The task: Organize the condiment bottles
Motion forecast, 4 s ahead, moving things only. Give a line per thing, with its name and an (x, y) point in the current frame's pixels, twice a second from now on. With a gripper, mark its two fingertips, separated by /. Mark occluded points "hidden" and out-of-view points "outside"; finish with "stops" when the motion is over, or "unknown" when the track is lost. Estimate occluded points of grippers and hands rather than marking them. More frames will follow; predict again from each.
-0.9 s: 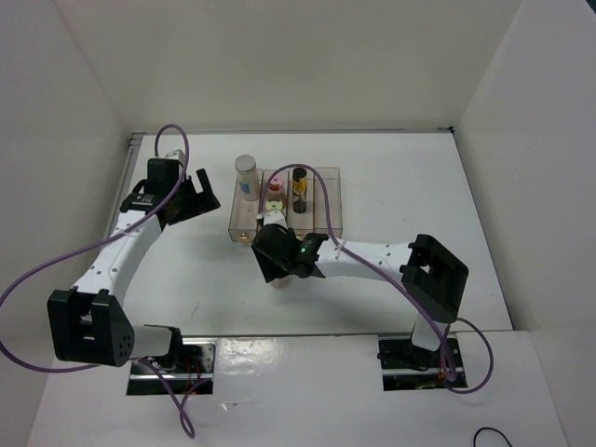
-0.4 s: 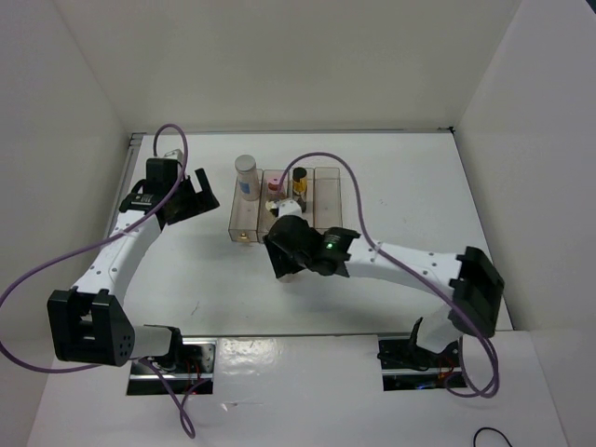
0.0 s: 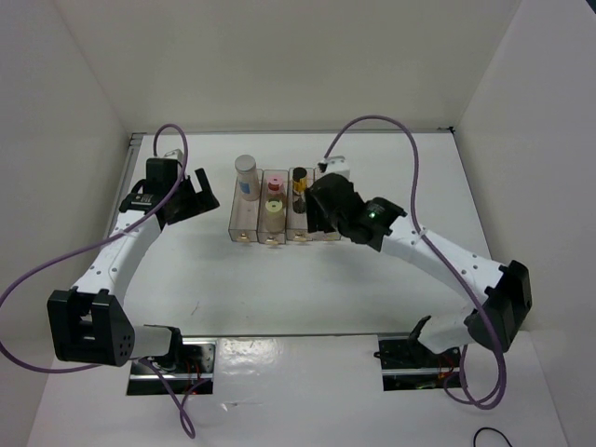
spice jar with pale lid: hidden (333, 197) (331, 198) (327, 201) (328, 207) stops
robot's right gripper: (311, 218)/(335, 214) (332, 182)/(356, 181) (321, 188)/(343, 187) (318, 192)/(340, 191) (319, 197)/(340, 198) (318, 203)/(340, 204) (317, 204)/(341, 207) (314, 202)/(344, 206) (322, 184)/(355, 190)

